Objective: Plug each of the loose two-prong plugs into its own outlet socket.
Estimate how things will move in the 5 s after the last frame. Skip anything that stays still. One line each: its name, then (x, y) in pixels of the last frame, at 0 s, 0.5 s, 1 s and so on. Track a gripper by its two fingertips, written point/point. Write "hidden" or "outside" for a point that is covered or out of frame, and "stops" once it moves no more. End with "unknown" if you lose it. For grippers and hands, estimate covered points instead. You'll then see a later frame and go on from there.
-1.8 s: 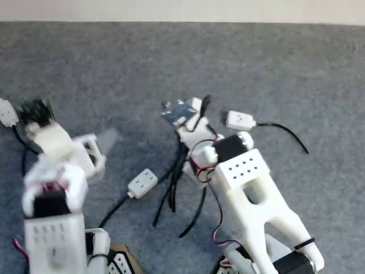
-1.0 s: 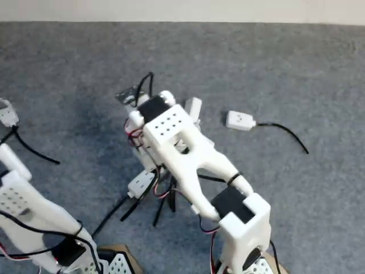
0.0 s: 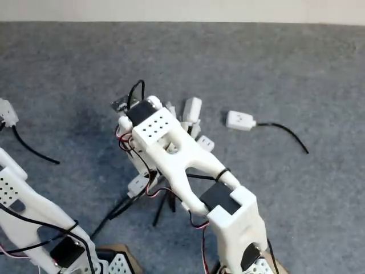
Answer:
white two-prong plug with black cord: (141, 186) (142, 181) (143, 176) (142, 177) (139, 182) (137, 186) (136, 186) (135, 187) (135, 190) (155, 180) (184, 176)
right gripper: (144, 177)/(151, 172) (146, 176)/(153, 171) (149, 175)/(155, 169) (148, 175)/(154, 170) (144, 177)/(151, 171) (142, 178)/(148, 172) (141, 178)/(148, 173) (141, 179)/(147, 174) (141, 182)/(147, 176) (156, 167)/(162, 162) (176, 161)/(183, 156)

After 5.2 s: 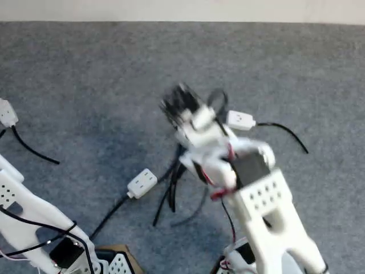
white two-prong plug with black cord: (197, 177) (208, 187) (219, 198) (222, 202) (201, 194) (165, 176) (163, 175) (166, 184) (161, 175) (175, 175) (194, 178)
left gripper: outside outside (130, 150)/(132, 153) (132, 149)/(134, 152) (129, 136)/(131, 141) (134, 129)/(136, 135) (144, 140)/(145, 145) (149, 156)/(150, 161) (151, 168)/(153, 179) (149, 166)/(152, 176) (147, 162)/(149, 168)
right gripper: (186, 161)/(193, 156) (200, 173)/(207, 168) (213, 185)/(220, 181) (216, 191)/(223, 186) (195, 184)/(202, 179) (161, 169)/(167, 163) (159, 168)/(165, 162) (160, 175)/(166, 169) (156, 168)/(162, 162) (171, 170)/(176, 164) (190, 175)/(195, 168)

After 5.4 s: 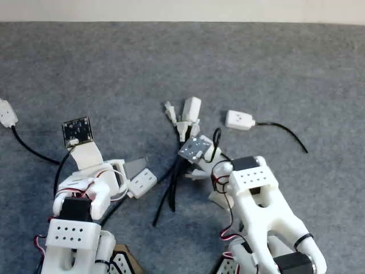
white two-prong plug with black cord: (210, 180) hidden hidden hidden hidden hidden (201, 196) (201, 198) hidden (200, 197) (191, 190)
left gripper: (145, 158)/(147, 162) (145, 159)/(147, 164) (145, 160)/(147, 164) (136, 151)/(138, 155) (128, 152)/(131, 156) stops
right gripper: (206, 179)/(210, 172) (200, 198)/(204, 191) (201, 203)/(205, 196) (194, 180)/(200, 174) (190, 171)/(196, 164) (190, 178)/(196, 170) (190, 185)/(197, 177) (189, 187)/(197, 174) (184, 199)/(192, 186) (188, 195)/(195, 185) (183, 184)/(191, 174)

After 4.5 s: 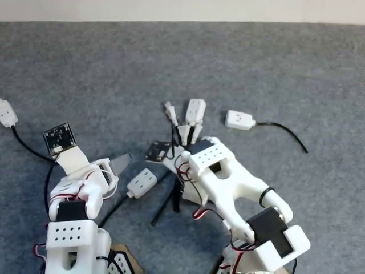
white two-prong plug with black cord: (200, 197) (191, 190) (194, 188) (196, 186) (194, 186) (194, 186) (195, 185) (195, 185) (196, 185) (200, 179) (198, 179)
left gripper: (128, 154)/(131, 158) (128, 154)/(131, 158) (128, 154)/(131, 158) (128, 154)/(131, 158) (128, 154)/(131, 158) (129, 154)/(131, 158) (129, 155)/(131, 159) (129, 155)/(131, 159) (129, 155)/(131, 159) (129, 155)/(131, 159) (124, 144)/(126, 148)
right gripper: (188, 195)/(195, 185) (183, 184)/(191, 174) (186, 190)/(194, 178) (191, 188)/(199, 176) (192, 193)/(200, 179) (191, 190)/(198, 178) (190, 186)/(196, 177) (189, 183)/(195, 176) (190, 183)/(195, 176) (193, 176)/(198, 170) (187, 172)/(192, 166)

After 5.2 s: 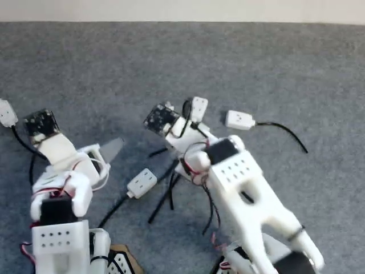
white two-prong plug with black cord: (197, 180) (185, 184) (173, 188) (164, 190) (167, 186) (170, 184) (177, 188) (185, 197) (185, 196) (184, 193) (175, 181)
white two-prong plug with black cord: (188, 138) (187, 140) (185, 142) stops
left gripper: (121, 138)/(124, 142) (131, 145)/(133, 149) (140, 152)/(142, 156) (147, 157)/(149, 162) (149, 157)/(151, 163) (142, 160)/(144, 166) (136, 166)/(138, 171) (132, 171)/(133, 176) (128, 174)/(130, 179) (136, 177)/(137, 182) (77, 142)/(78, 147)
right gripper: (184, 171)/(189, 165) (174, 175)/(180, 169) (164, 179)/(170, 173) (156, 180)/(162, 175) (156, 175)/(162, 169) (159, 173)/(165, 167) (167, 178)/(173, 172) (176, 186)/(182, 180) (175, 185)/(181, 179) (174, 182)/(180, 176) (166, 170)/(172, 164)

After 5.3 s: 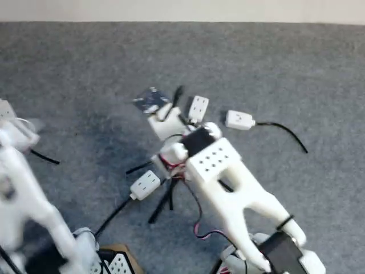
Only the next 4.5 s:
white two-prong plug with black cord: (169, 174) (163, 179) (158, 185) (155, 189) (154, 190) (151, 189) (148, 188) (144, 184) (141, 181) (140, 180)
right gripper: (161, 163)/(167, 158) (154, 169)/(161, 164) (149, 175)/(156, 169) (148, 179)/(155, 173) (148, 180)/(154, 174) (146, 181)/(152, 175) (144, 182)/(150, 176) stops

